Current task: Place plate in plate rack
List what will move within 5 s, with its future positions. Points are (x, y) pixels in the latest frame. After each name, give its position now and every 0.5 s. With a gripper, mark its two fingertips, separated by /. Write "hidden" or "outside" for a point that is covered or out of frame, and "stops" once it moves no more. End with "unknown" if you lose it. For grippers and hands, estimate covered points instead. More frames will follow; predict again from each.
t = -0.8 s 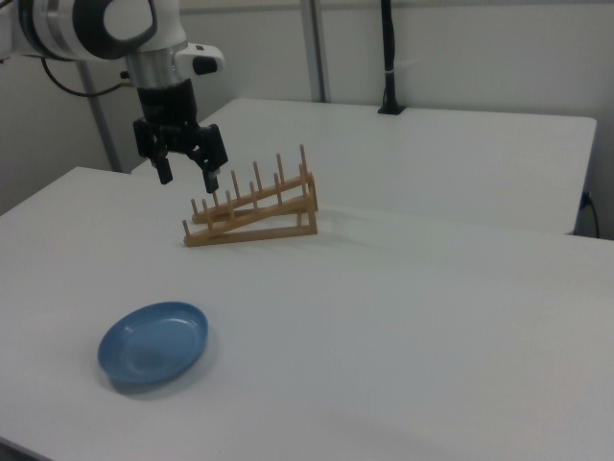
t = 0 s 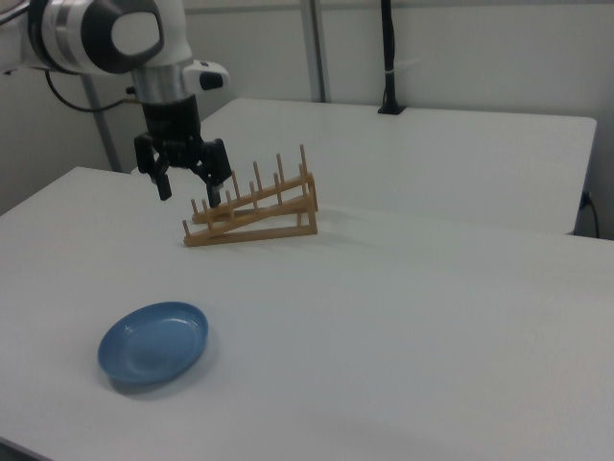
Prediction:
blue plate: (153, 343) (153, 343) (156, 337) (161, 327) (171, 306) (198, 244) (225, 181) (242, 140) (242, 138) (241, 139) (241, 158)
gripper: (215, 205)/(171, 198) (225, 274)/(176, 274) (221, 334)/(193, 335) (207, 334)/(205, 334) (220, 293)/(218, 293) (228, 197)/(226, 198) (255, 153)/(253, 154) (253, 137)/(252, 137) (242, 129)/(242, 129) (241, 136)/(241, 137) (239, 155)/(238, 155)

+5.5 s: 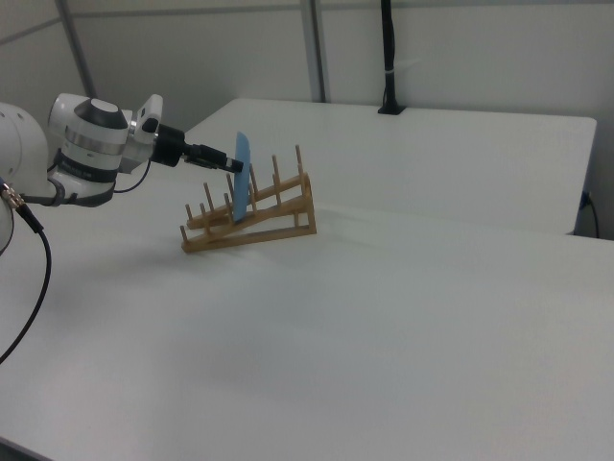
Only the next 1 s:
gripper: (242, 168)/(237, 168) (228, 143)/(216, 139) (199, 147)/(174, 145)

